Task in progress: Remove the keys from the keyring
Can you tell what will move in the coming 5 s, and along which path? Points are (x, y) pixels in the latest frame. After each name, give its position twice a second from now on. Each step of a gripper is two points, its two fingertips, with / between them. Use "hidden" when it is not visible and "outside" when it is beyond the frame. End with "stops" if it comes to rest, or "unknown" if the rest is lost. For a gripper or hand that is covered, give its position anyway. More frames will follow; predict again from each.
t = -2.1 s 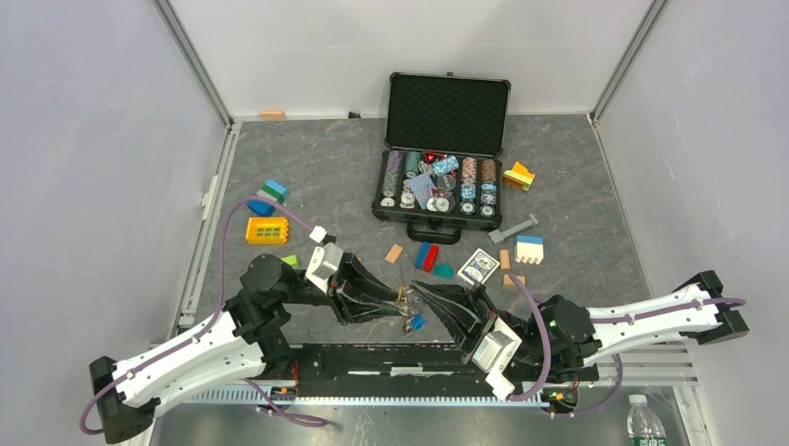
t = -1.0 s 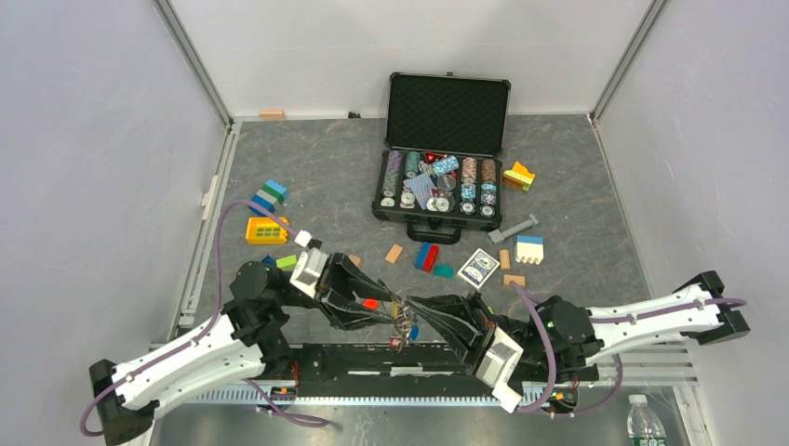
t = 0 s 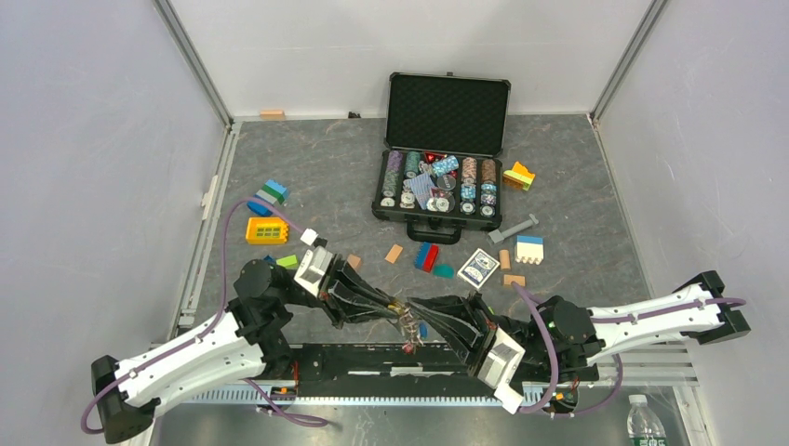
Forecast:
keyring with keys and colored tags: (407, 324) (401, 325) (395, 325) (396, 327) (398, 330) (402, 330) (399, 326) (390, 320) (393, 316) (420, 316) (394, 324)
robot's left gripper: (401, 310)/(400, 312) (394, 315)/(394, 316) (390, 314)/(390, 315) (393, 315)/(392, 317) (394, 318)/(393, 319) (393, 317)/(393, 318) (391, 313)/(391, 313) (386, 305)/(382, 324) (386, 300)/(381, 325) (384, 285)/(384, 315) (381, 293)/(379, 314)

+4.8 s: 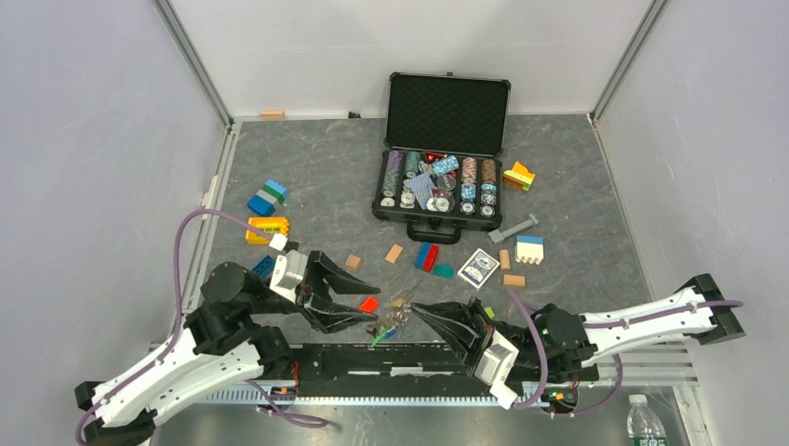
keyring with keys and colored tags: (392, 320) (399, 333) (418, 333) (396, 323) (396, 322) (396, 320) (396, 319) (391, 317) (385, 323) stops
robot's left gripper: (382, 291)/(380, 313) (391, 303)/(389, 313) (392, 310)/(386, 329) (398, 312)/(394, 323) (398, 307)/(394, 321) (398, 299)/(396, 308) (398, 301)/(398, 301) (395, 304)/(395, 304) (384, 309)/(384, 309) stops
robot's right gripper: (410, 308)/(410, 308) (406, 324)/(406, 324) (406, 317)/(406, 317) (402, 312)/(402, 312) (403, 304)/(403, 304) (400, 302)/(400, 302) (401, 300)/(401, 300) (395, 314)/(404, 287) (395, 336)/(396, 310) (388, 312)/(388, 292) (380, 308)/(380, 295)

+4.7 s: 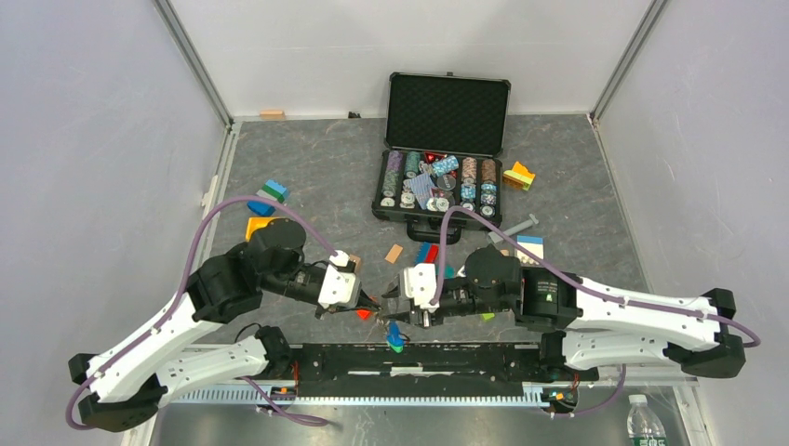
keyring with keys and colored tags: (392, 325) (390, 323) (383, 319) (394, 313) (395, 314) (397, 314) (397, 314) (403, 314) (395, 316) (397, 312) (390, 314)
robot's left gripper: (380, 309)/(380, 309) (379, 307)/(379, 307) (380, 299)/(379, 302) (384, 290)/(382, 303) (389, 287)/(388, 300) (393, 289)/(392, 301) (392, 294)/(392, 300) (395, 295)/(395, 301) (395, 300)/(395, 300) (387, 295)/(387, 295) (385, 300)/(385, 300)
robot's right gripper: (383, 316)/(382, 297) (380, 304)/(380, 302) (383, 299)/(383, 299) (387, 298)/(387, 298) (392, 297)/(392, 297) (395, 294)/(395, 294) (395, 294)/(395, 294) (396, 294)/(396, 294) (394, 296)/(395, 291) (386, 290)/(388, 277) (386, 295)/(386, 295)

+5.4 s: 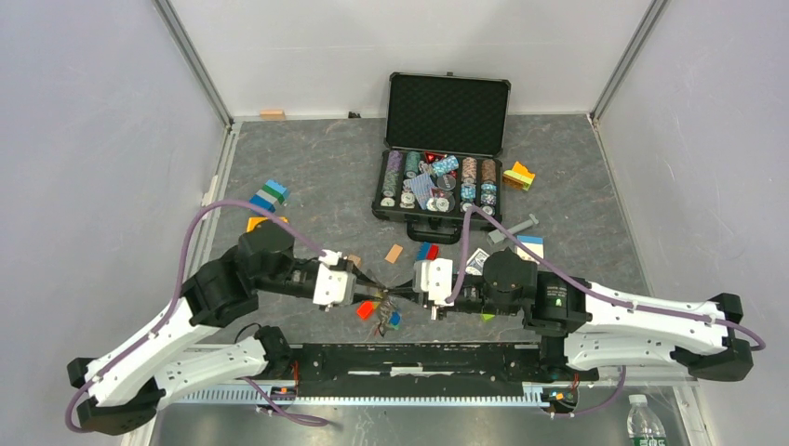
keyring with keys and colored tags: (386, 312) (390, 309) (394, 309) (399, 311) (415, 308) (405, 314) (404, 315) (401, 315) (398, 314) stops
robot's left gripper: (386, 290)/(384, 298) (381, 280)/(382, 293) (386, 280)/(387, 291) (386, 278)/(386, 290) (400, 281)/(399, 291) (407, 289)/(405, 301) (411, 290)/(410, 299) (408, 298)/(408, 298) (398, 296)/(398, 296) (386, 288)/(386, 288) (384, 290)/(384, 290)
robot's right gripper: (387, 289)/(387, 289) (393, 284)/(393, 284) (400, 287)/(400, 287) (407, 292)/(407, 292) (413, 292)/(413, 292) (412, 294)/(412, 294) (411, 297)/(411, 297) (410, 295)/(411, 292) (388, 287)/(390, 268) (391, 302)/(392, 287) (385, 301)/(386, 288)

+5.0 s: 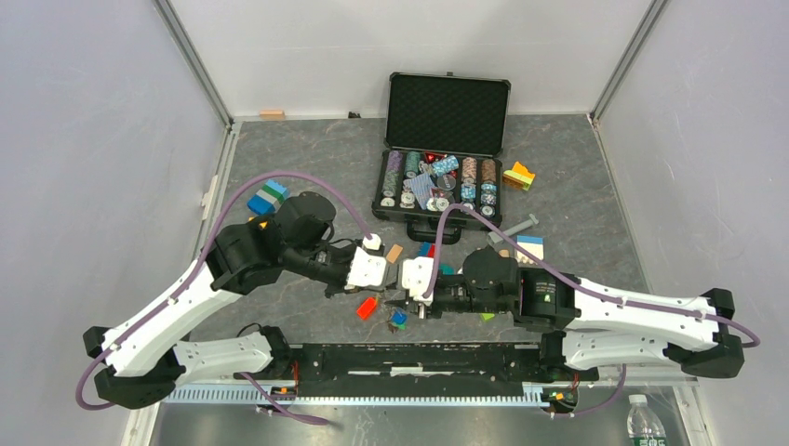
keyring with keys and colored tags: (393, 310) (392, 313) (385, 312) (388, 312) (398, 309) (398, 312) (409, 312) (410, 313) stops
robot's left gripper: (384, 290)/(384, 290) (385, 294)/(385, 294) (383, 294)/(383, 294) (375, 294)/(375, 294) (377, 290)/(376, 296) (378, 281)/(378, 290) (393, 279)/(392, 288) (399, 291)/(398, 299) (403, 296)/(402, 304) (408, 293)/(405, 306) (410, 295)/(408, 306)
robot's right gripper: (385, 301)/(386, 288) (383, 293)/(383, 286) (382, 289)/(382, 289) (385, 292)/(385, 292) (394, 293)/(394, 293) (400, 298)/(400, 298) (410, 296)/(410, 296) (412, 296)/(412, 296) stops

